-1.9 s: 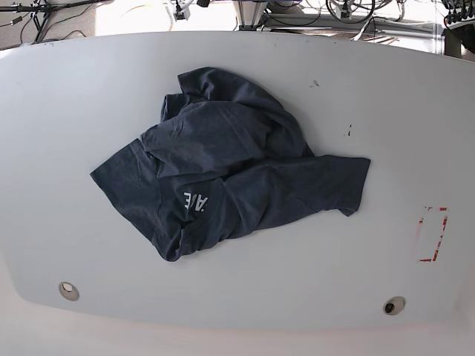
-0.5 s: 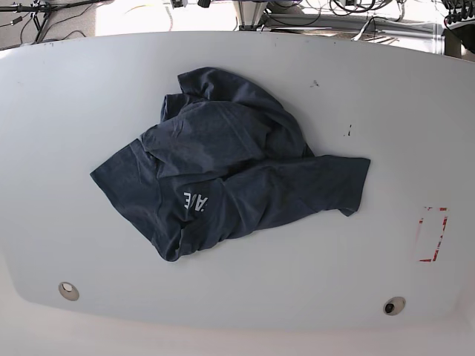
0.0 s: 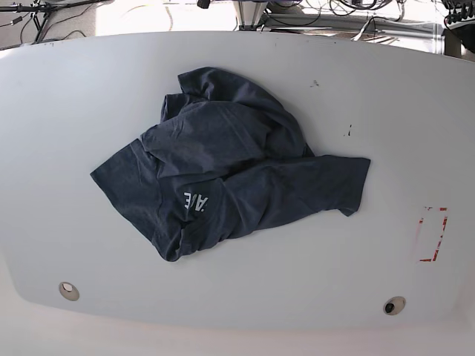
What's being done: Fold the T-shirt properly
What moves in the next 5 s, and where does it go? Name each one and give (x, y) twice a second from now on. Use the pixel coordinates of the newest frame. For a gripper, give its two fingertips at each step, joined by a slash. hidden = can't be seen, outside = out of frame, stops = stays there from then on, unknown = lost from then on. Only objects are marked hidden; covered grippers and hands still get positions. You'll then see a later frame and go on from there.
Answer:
robot's left gripper: outside outside outside outside outside outside (394, 7)/(378, 4) (402, 16)/(385, 12) (407, 34)/(390, 30) (408, 55)/(390, 51) (410, 75)/(391, 72)
robot's right gripper: outside outside outside outside outside outside outside outside (146, 13)/(139, 15) (149, 39)/(141, 41) (161, 76)/(153, 78)

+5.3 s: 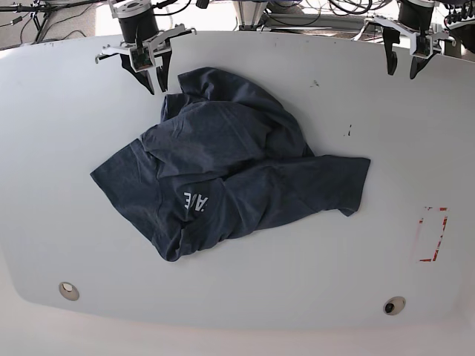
robot's left gripper: (413, 81)/(394, 78) (417, 90)/(387, 84) (414, 93)/(389, 89) stops
robot's right gripper: (162, 90)/(153, 92) (167, 106)/(146, 111) (169, 123)/(140, 129) (176, 129)/(147, 138) (181, 138)/(155, 147) (182, 132)/(157, 140) (183, 129)/(158, 136) (197, 133)/(172, 142) (212, 129)/(193, 138) (198, 132)/(186, 137) (195, 136)/(193, 137)

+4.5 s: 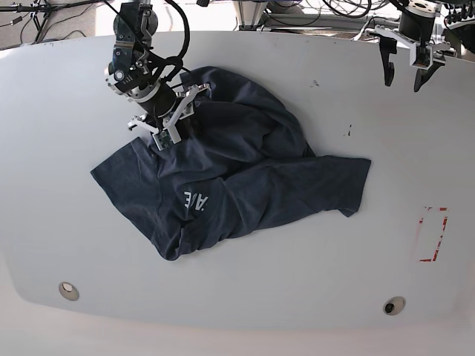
robot's left gripper: (416, 93)/(391, 88) (416, 95)/(392, 90) (417, 100)/(392, 95) (416, 97)/(392, 92) (413, 113)/(389, 108) (413, 128)/(389, 124) (410, 128)/(386, 124) (413, 134)/(388, 130) stops
robot's right gripper: (197, 132)/(186, 137) (194, 136)/(193, 137) (190, 143)/(188, 144) (186, 147)/(185, 147) (158, 145)/(157, 145) (148, 151)/(148, 151) (192, 131)/(179, 140) (206, 129)/(192, 140) (206, 129)/(186, 142) (210, 134)/(191, 147) (203, 133)/(184, 146)

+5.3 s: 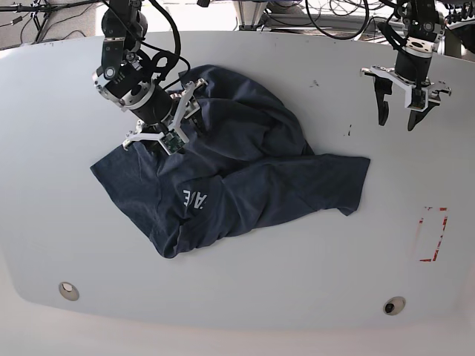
robot's right gripper: (202, 136)/(183, 149) (201, 133)/(183, 146) (199, 129)/(181, 142) (202, 129)/(181, 145) (206, 139)/(185, 154) (203, 139)/(194, 146) (197, 145)/(196, 145) (199, 147)/(199, 147) (200, 149)/(199, 150) (196, 155)/(195, 155) (197, 155)/(197, 155)

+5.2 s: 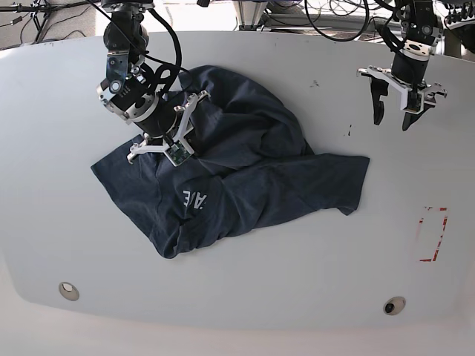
dark navy T-shirt: (223, 165) (223, 166) (223, 166) (223, 166) (223, 167) (222, 167) (217, 167) (214, 166) stops
robot's left gripper: (404, 132)/(380, 128) (404, 133)/(380, 128) (405, 138)/(381, 133) (401, 144)/(377, 139) (402, 141)/(378, 136) (401, 142)/(377, 137) (400, 141)/(376, 136) (396, 139)/(374, 134) (397, 140)/(373, 135) (396, 146)/(373, 141) (397, 150)/(372, 145)
robot's right gripper: (197, 155)/(196, 155) (195, 178)/(195, 178) (189, 192)/(189, 193) (202, 214)/(201, 214) (190, 218)/(189, 218) (171, 199)/(170, 199) (165, 212)/(164, 212) (179, 203)/(172, 209) (183, 162)/(155, 185) (182, 140)/(151, 167) (202, 117)/(174, 147)

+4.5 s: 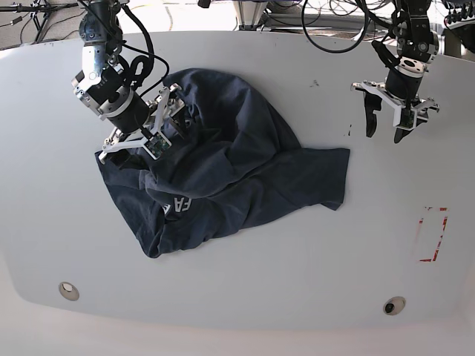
robot's left gripper: (396, 146)/(373, 141) (397, 151)/(373, 146) (395, 146)/(371, 142) (398, 140)/(374, 135) (398, 137)/(374, 133) (399, 140)/(372, 134) (400, 141)/(369, 135) (399, 141)/(369, 135) (399, 141)/(368, 135) (399, 140)/(368, 135) (393, 140)/(362, 133)
robot's right gripper: (182, 140)/(151, 166) (198, 121)/(169, 150) (219, 90)/(194, 120) (219, 97)/(193, 126) (219, 97)/(193, 126) (217, 88)/(188, 115) (214, 88)/(183, 111) (201, 92)/(169, 113) (164, 114)/(129, 131) (120, 157)/(85, 169) (104, 173)/(73, 178)

